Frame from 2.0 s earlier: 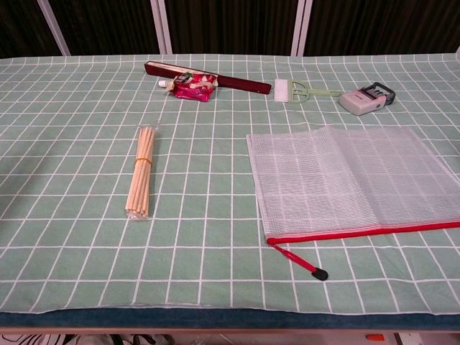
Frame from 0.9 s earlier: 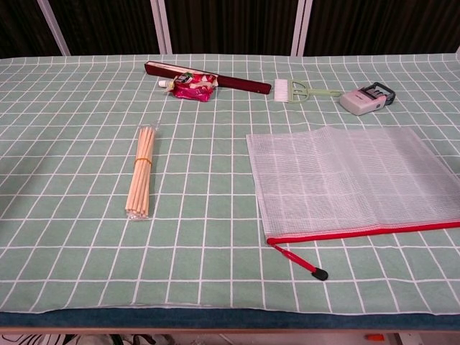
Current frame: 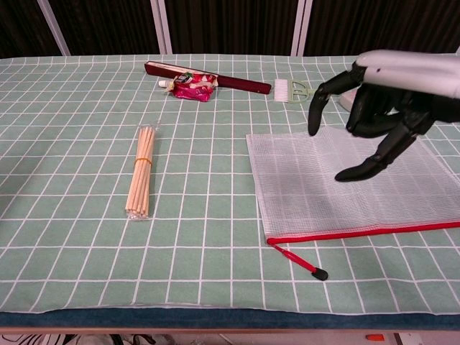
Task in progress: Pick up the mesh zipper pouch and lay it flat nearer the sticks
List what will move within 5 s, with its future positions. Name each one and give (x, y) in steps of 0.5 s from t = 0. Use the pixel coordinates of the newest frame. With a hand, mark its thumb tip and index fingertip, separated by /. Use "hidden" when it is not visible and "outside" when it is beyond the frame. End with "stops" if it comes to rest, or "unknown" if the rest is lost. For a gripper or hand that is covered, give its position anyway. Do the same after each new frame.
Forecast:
white mesh pouch with red zipper: (354, 182) (354, 182) (354, 182) (354, 182) (354, 182) (354, 182) (355, 183) (355, 183) (361, 176) (362, 164) (358, 159)
right robot hand: (337, 178)/(312, 134) (303, 252)/(283, 212) (300, 271)/(291, 246) (304, 272)/(296, 249) (306, 272)/(302, 252) (307, 264)/(307, 255) (311, 262)/(310, 256) (307, 245)/(305, 239) (291, 176)/(289, 170) (264, 108)/(263, 103) (250, 74)/(249, 69)

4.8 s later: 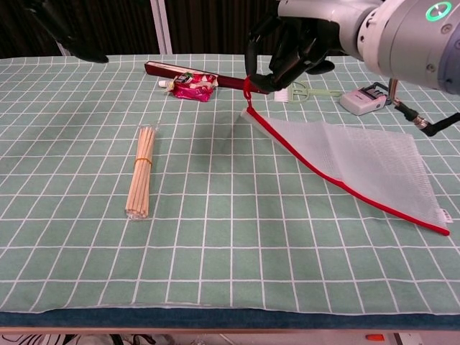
white mesh pouch with red zipper: (359, 160) (355, 159) (354, 159) (355, 159) (354, 158) (348, 151) (330, 131) (310, 109) (293, 86) (267, 65) (250, 55)
left robot hand: (106, 60)/(119, 0) (176, 92)/(201, 56) (222, 104)/(241, 84) (240, 106)/(253, 94) (249, 105)/(256, 97) (254, 90)/(257, 84) (260, 54)/(262, 48) (263, 20)/(264, 14) (253, 0)/(256, 0) outside outside
right robot hand: (252, 79)/(251, 74) (247, 66)/(247, 61) (248, 61)/(248, 56) (250, 60)/(250, 55) (253, 58)/(253, 53) (265, 54)/(266, 48) (282, 54)/(283, 48) (297, 61)/(297, 54) (311, 69)/(312, 63) (366, 59)/(368, 53) (412, 49)/(415, 42)

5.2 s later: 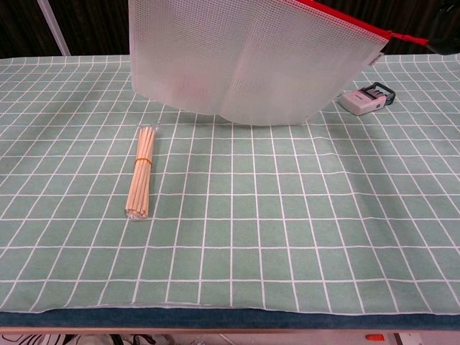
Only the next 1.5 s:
white mesh pouch with red zipper: (244, 52) (255, 73) (270, 178) (270, 178)
left robot hand: outside (139, 0)/(160, 0) (93, 31)/(97, 0) outside
right robot hand: (429, 45)/(433, 38) (437, 58)/(431, 43) (454, 86)/(459, 52) outside

